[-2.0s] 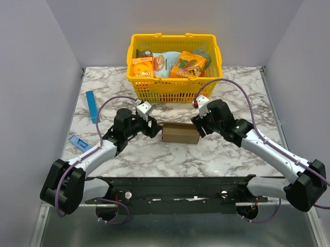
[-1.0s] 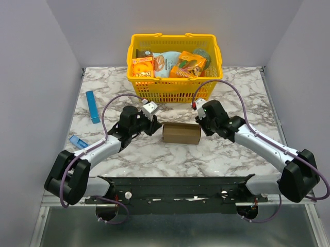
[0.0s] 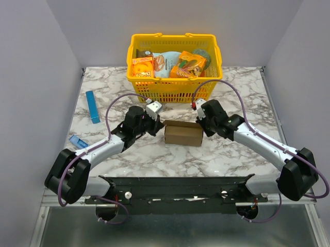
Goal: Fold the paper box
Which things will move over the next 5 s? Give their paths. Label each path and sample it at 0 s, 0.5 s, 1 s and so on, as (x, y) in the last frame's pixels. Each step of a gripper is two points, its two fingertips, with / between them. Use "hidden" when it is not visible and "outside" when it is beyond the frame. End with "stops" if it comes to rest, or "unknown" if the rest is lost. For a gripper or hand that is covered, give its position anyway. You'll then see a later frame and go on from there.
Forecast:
brown cardboard box: (184, 133) (186, 132) (187, 131) (188, 131) (189, 131) (190, 131) (192, 134) (194, 136) stops
robot's left gripper: (164, 125)/(164, 125) (166, 124)/(166, 124) (169, 124)/(169, 124) (171, 123)/(171, 123) (172, 124)/(172, 124) (173, 124)/(173, 124) (173, 127)/(173, 127) (177, 130)/(177, 130) stops
robot's right gripper: (206, 129)/(206, 129) (206, 128)/(206, 128) (208, 128)/(208, 128) (209, 127)/(209, 127) (210, 127)/(210, 127) (211, 127)/(211, 127) (210, 127)/(211, 127) (206, 129)/(215, 125) (213, 131)/(222, 127) (214, 135)/(220, 132) (217, 135)/(217, 135)

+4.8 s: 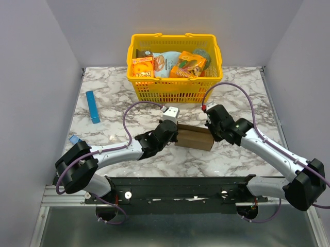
robot's right gripper: (216, 135)/(218, 134) (216, 135)/(216, 135) (213, 131)/(213, 131) (212, 129)/(212, 129) (210, 125)/(210, 125) (210, 124)/(210, 124) (209, 123)/(209, 123) (211, 126)/(211, 126) stops

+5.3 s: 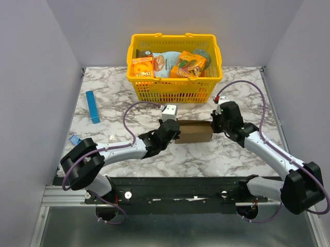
brown cardboard box: (194, 132) (194, 133) (194, 134) (196, 135) (198, 137) (199, 137) (197, 136) stops
robot's left gripper: (177, 127)/(177, 127) (177, 129)/(177, 129) (176, 132)/(176, 132) (179, 134)/(179, 134) (179, 134)/(179, 134) (180, 134)/(180, 134) (172, 135)/(184, 138) (170, 128)/(183, 130) (174, 124)/(183, 124) (179, 121)/(184, 120) (181, 123)/(182, 123)
robot's right gripper: (212, 125)/(212, 125) (212, 126)/(212, 126) (211, 126)/(211, 126) (205, 132)/(219, 129) (208, 122)/(222, 119) (205, 128)/(219, 127) (206, 126)/(219, 128) (209, 127)/(218, 129) stops

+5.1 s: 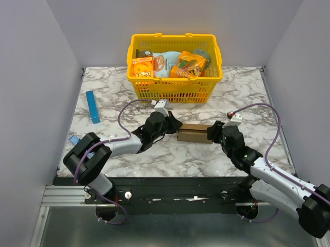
robot's left gripper: (181, 124)/(182, 124) (181, 125)/(181, 125) (181, 126)/(181, 126) (181, 126)/(181, 126) (179, 126)/(183, 128) (168, 129)/(177, 129) (175, 132)/(180, 132) (176, 134)/(177, 134) (177, 134)/(178, 134) (180, 138)/(180, 138) (167, 152)/(177, 157)
robot's right gripper: (209, 128)/(218, 129) (208, 125)/(224, 126) (214, 125)/(220, 126) (215, 129)/(215, 129) (214, 129)/(214, 129) (214, 129)/(214, 129) (214, 130)/(214, 130) (214, 130)/(214, 130) (214, 130)/(214, 130) (217, 132)/(217, 132) (212, 139)/(223, 140)

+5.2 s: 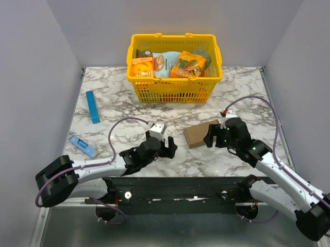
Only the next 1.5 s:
brown cardboard box: (202, 134) (204, 133) (210, 127) (218, 121)
robot's left gripper: (163, 142)/(177, 147) (142, 125)/(157, 126) (136, 126)/(151, 126) (133, 126)/(148, 126)
robot's right gripper: (204, 139)/(218, 137) (185, 142)/(200, 136) (193, 131)/(208, 127) (197, 122)/(213, 119)

